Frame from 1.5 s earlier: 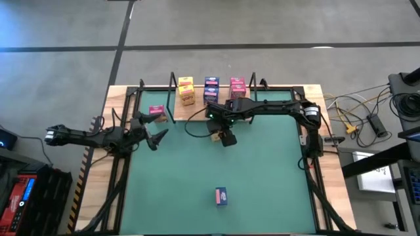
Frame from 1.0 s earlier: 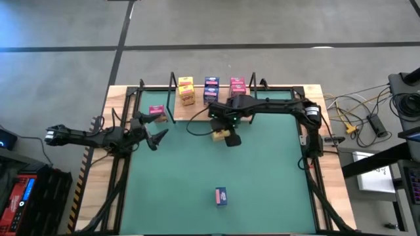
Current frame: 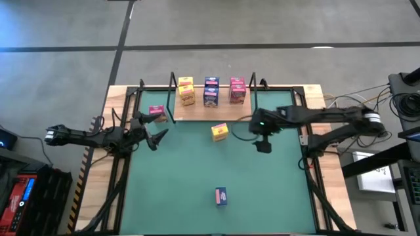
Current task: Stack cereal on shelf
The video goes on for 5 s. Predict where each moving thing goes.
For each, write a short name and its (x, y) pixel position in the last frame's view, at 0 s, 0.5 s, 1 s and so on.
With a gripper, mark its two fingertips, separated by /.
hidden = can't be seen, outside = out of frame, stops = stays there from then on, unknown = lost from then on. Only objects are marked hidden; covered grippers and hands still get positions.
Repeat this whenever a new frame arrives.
robot's right gripper: (251, 144)/(251, 128) (254, 153)/(253, 136) (244, 173)/(234, 156) (238, 184)/(223, 173) (233, 185)/(216, 180) (233, 185)/(217, 184) (230, 186)/(215, 187) (229, 189)/(214, 191) (228, 190)/(213, 192) (227, 192)/(216, 194) (226, 194)/(217, 194)

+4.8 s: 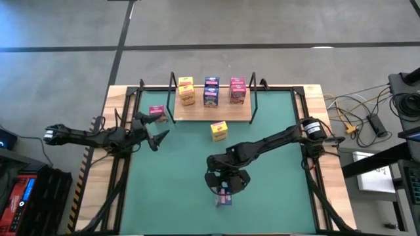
blue cereal box: (224, 197) (222, 185) (221, 174) (219, 163) (224, 147) (229, 135) (232, 122) (229, 108) (222, 106) (214, 108) (212, 109)
robot's right gripper: (226, 193)/(217, 193) (225, 194)/(217, 194) (221, 183)/(213, 181) (225, 160)/(218, 155) (229, 144)/(223, 139) (233, 134)/(229, 128) (240, 124)/(237, 117) (236, 108)/(235, 101) (226, 108)/(225, 100) (217, 111)/(216, 103) (216, 112)/(215, 104)

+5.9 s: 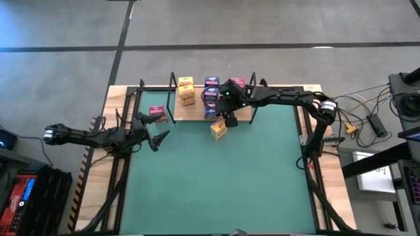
robot's right gripper: (216, 113)/(215, 106) (216, 113)/(215, 105) (216, 114)/(214, 103) (217, 113)/(215, 99) (231, 110)/(230, 94) (241, 123)/(240, 106) (249, 132)/(249, 115) (256, 137)/(256, 120) (258, 140)/(257, 124) stops

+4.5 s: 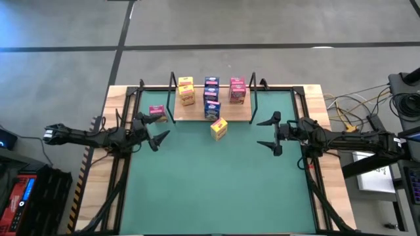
robot's left gripper: (162, 116)/(169, 130) (162, 116)/(169, 130) (162, 116)/(169, 130) (164, 116)/(169, 130) (179, 119)/(186, 132) (192, 120)/(203, 130) (199, 122)/(212, 131) (206, 122)/(220, 131) (210, 120)/(223, 130) (213, 120)/(224, 132) (214, 121)/(223, 130)

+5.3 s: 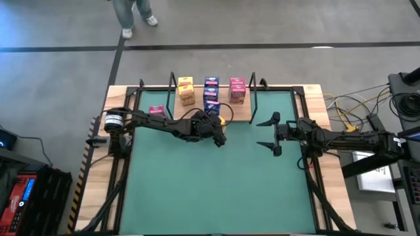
yellow cereal box: (219, 127) (216, 127) (211, 126) (199, 123) (192, 119) (189, 113) (188, 111) (188, 110) (187, 108) stops
robot's left gripper: (215, 121)/(222, 129) (213, 124)/(218, 130) (210, 123)/(214, 128) (197, 120)/(200, 126) (192, 116)/(194, 122) (189, 109)/(191, 115) (188, 107)/(189, 113) (188, 106)/(190, 112) (187, 104)/(189, 110) (186, 103)/(189, 112) (187, 98)/(190, 108)

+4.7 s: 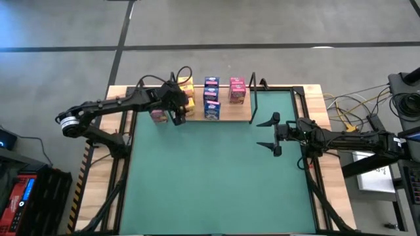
robot's left gripper: (187, 101)/(189, 110) (186, 95)/(189, 105) (178, 93)/(182, 103) (162, 100)/(166, 110) (155, 101)/(158, 111) (156, 103)/(159, 112) (157, 104)/(159, 113) (158, 103)/(160, 112) (158, 106)/(160, 115) (159, 107)/(161, 115) (160, 105)/(163, 111)

